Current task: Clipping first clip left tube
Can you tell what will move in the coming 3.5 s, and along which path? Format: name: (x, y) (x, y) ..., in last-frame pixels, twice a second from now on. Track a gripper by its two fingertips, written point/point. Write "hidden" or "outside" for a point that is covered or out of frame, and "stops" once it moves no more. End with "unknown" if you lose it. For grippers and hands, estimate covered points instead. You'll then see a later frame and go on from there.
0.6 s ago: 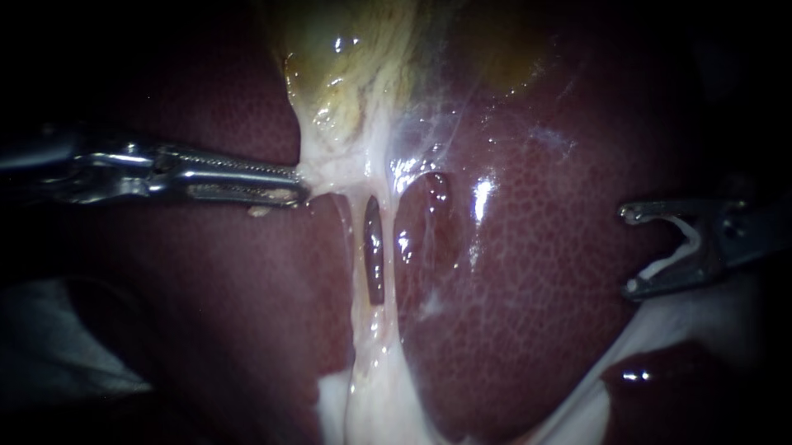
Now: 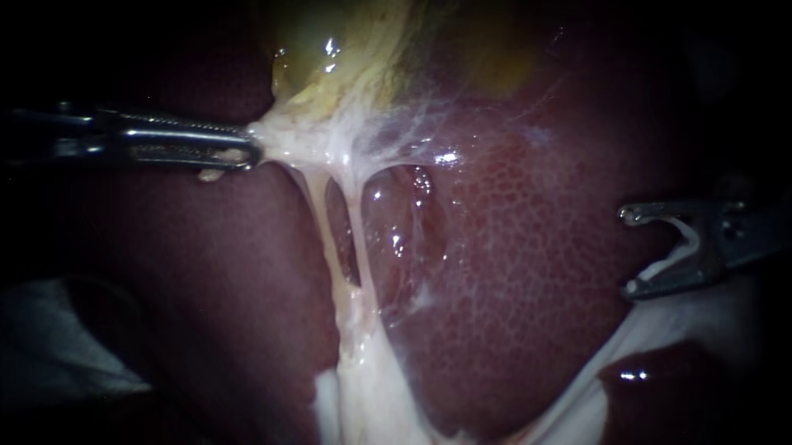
white surgical clip: (669, 248) (560, 269) (451, 289) (398, 293) (382, 286) (348, 296) (330, 321) (321, 342)
right gripper: (621, 214)/(625, 293) (514, 235)/(512, 314) (407, 256)/(399, 335) (357, 262)/(348, 337) (345, 258)/(337, 326) (308, 271)/(308, 340) (288, 307)/(290, 354) (276, 340)/(280, 365)

